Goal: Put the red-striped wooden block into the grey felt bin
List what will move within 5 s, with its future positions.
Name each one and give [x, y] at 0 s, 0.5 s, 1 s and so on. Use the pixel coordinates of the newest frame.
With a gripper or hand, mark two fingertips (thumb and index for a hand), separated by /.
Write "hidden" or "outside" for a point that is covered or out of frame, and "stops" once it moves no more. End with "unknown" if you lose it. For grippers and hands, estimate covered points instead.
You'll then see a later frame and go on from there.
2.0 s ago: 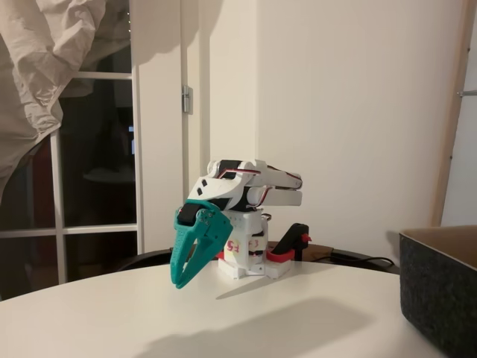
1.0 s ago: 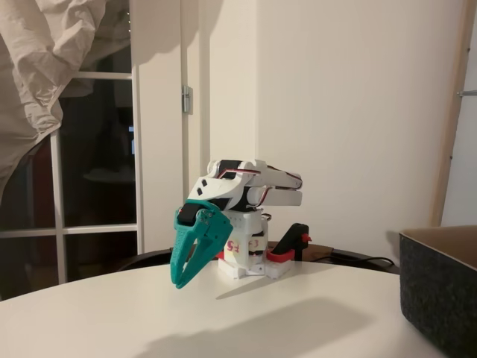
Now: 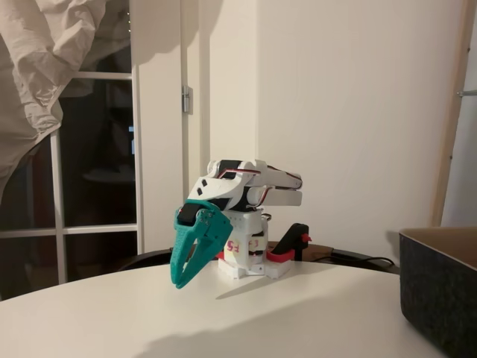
red-striped wooden block: hidden hidden hidden [291, 226] [281, 251] [263, 293] [249, 326] stops
human hand: outside outside outside [309, 234]/[289, 226] [303, 218]/[274, 210] [294, 190]/[247, 185] [287, 169]/[227, 164] outside outside outside outside
gripper: [146, 241]/[146, 241] [146, 241]/[146, 241] [146, 241]/[146, 241] [146, 241]/[146, 241] [146, 241]/[146, 241] [146, 241]/[146, 241] [146, 241]/[146, 241] [146, 241]/[146, 241] [147, 242]/[147, 242] [147, 237]/[147, 237] [145, 151]/[145, 151]

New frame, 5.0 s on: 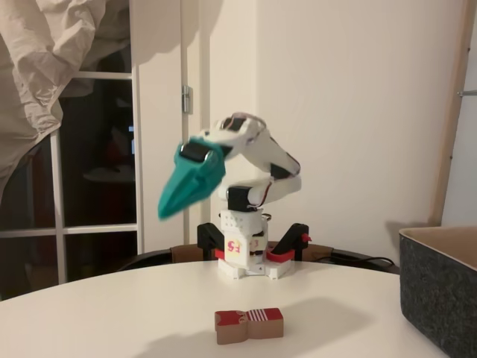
gripper: [145, 151]/[145, 151] [173, 132]/[177, 114] [199, 250]/[215, 235] [241, 284]/[272, 285] [263, 302]/[301, 303] [271, 335]/[308, 340] [258, 345]/[289, 354] [254, 356]/outside outside outside outside

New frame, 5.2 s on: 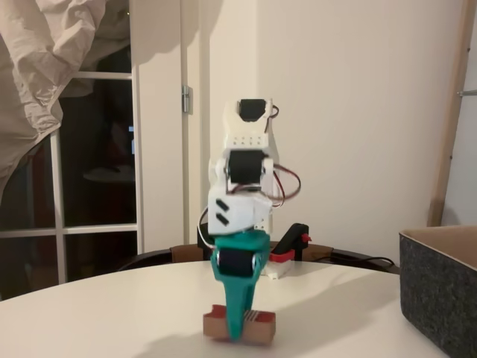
red-striped wooden block: [239, 325] [288, 249] [337, 173] [407, 144] [468, 169] hidden hidden hidden hidden hidden hidden
gripper: outside [195, 237]/[203, 228] [289, 85]/[299, 69] [453, 42]/[457, 29] outside outside outside outside [227, 62]/[236, 50] [140, 204]/[141, 203] [158, 222]/[158, 222]

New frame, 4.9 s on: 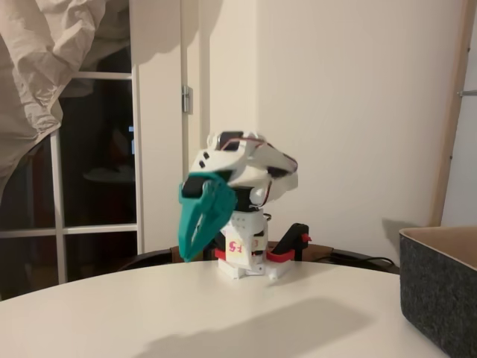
gripper: [156, 214]/[156, 213] [160, 250]/[160, 250] stops

